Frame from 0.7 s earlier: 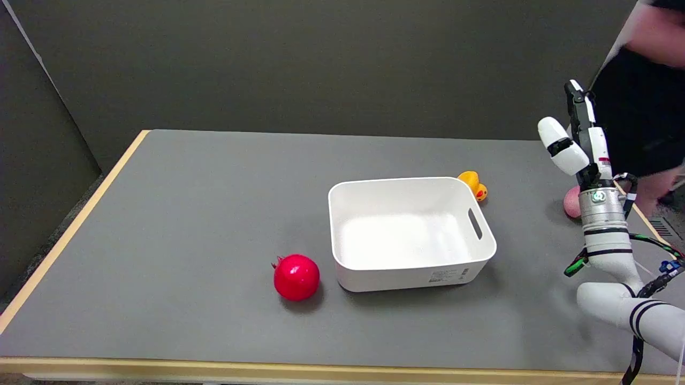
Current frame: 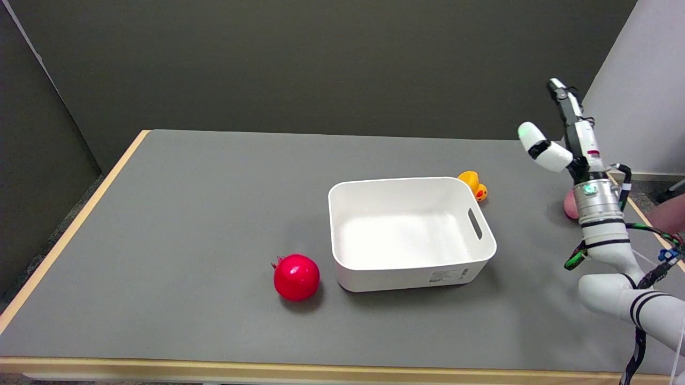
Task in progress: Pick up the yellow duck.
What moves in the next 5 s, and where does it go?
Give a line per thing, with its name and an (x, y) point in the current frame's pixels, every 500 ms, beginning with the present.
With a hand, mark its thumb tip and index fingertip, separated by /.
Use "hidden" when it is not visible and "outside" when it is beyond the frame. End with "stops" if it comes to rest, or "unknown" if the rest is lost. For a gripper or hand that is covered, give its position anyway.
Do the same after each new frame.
yellow rubber duck: (471, 187) (471, 187) (471, 187) (471, 187) (471, 187) (471, 187) (472, 187) (476, 186) (479, 186) (484, 180) (493, 152)
five-fingered robot hand: (523, 127)/(551, 82) (487, 138)/(507, 97) (472, 149)/(491, 111) (464, 160)/(484, 124) (462, 168)/(479, 135) (459, 175)/(475, 142) (458, 181)/(471, 152) (463, 184)/(470, 164) (468, 187)/(470, 175) (470, 181)/(473, 169) (472, 152)/(481, 138)

